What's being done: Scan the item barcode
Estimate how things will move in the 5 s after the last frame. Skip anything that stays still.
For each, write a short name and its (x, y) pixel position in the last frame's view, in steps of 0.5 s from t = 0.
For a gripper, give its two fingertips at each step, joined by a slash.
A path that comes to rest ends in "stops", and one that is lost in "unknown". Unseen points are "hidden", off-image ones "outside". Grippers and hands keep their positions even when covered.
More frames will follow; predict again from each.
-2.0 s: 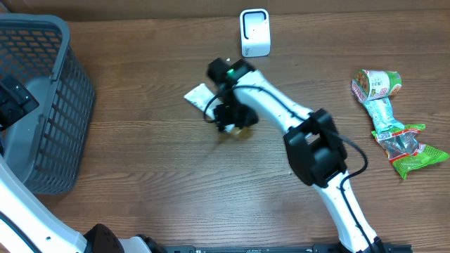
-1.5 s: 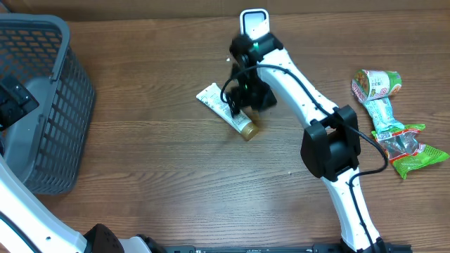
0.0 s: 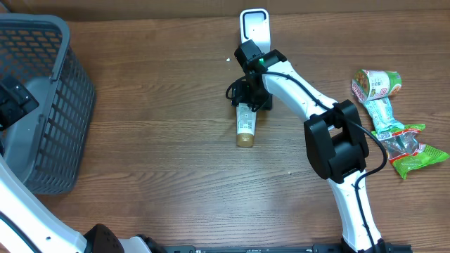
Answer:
white tube with gold cap: (246, 115) (254, 116) (267, 117) (267, 117) (267, 117) hidden hidden (264, 115) (264, 115) (264, 116) (263, 119)
robot's right gripper: (237, 106)/(259, 109) (246, 104)/(265, 109) (261, 104)/(289, 110) (273, 100)/(299, 103) (272, 118)/(298, 120) (258, 148)/(282, 152) (216, 126)/(240, 124) (239, 111)/(263, 92) (261, 118)/(275, 96) (261, 123)/(268, 112) (258, 125)/(273, 122)

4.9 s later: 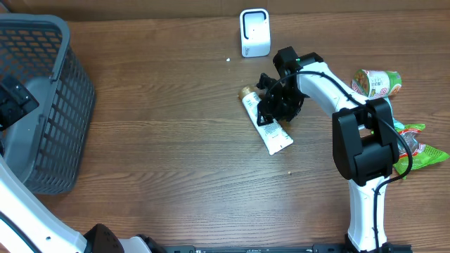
white tube with gold cap: (265, 120) (253, 117) (243, 116) (245, 102) (250, 77) (271, 30) hidden (274, 10) (276, 14) (278, 18) (302, 26)
robot's right gripper: (259, 125)/(273, 122) (255, 121)/(266, 121) (244, 117)/(245, 117) (248, 101)/(248, 101) (252, 84)/(252, 83) (275, 36)/(275, 36) (283, 8)/(283, 8) (276, 13)/(277, 13) (283, 21)/(283, 21) (282, 24)/(282, 24) (283, 32)/(283, 32)

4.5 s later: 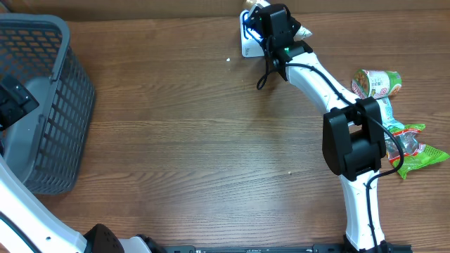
white tube with gold cap: (278, 18) (302, 26) (326, 33) (387, 72) (410, 112) (406, 146) stops
robot's right gripper: (282, 24)/(282, 24) (283, 32)/(283, 32) (296, 40)/(296, 40) (387, 77)/(387, 77) (413, 110)/(413, 111) (402, 114)/(422, 144) (398, 76)/(432, 101) (393, 120)/(439, 136) (390, 125)/(435, 142) stops

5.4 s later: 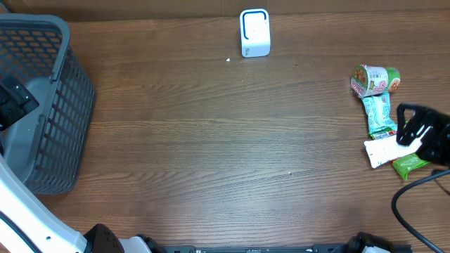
robot's left gripper: outside/(25, 97) outside/(25, 97) outside/(25, 97) outside/(25, 97) outside/(25, 97) outside/(23, 98) (6, 86)/(58, 67) (96, 113)/(140, 109) (114, 140)/(155, 140) (124, 147)/(163, 149) (128, 146)/(166, 150)
robot's right gripper: (399, 105)/(446, 119) (363, 94)/(416, 87) (331, 138)/(372, 131) (321, 148)/(358, 138) stops

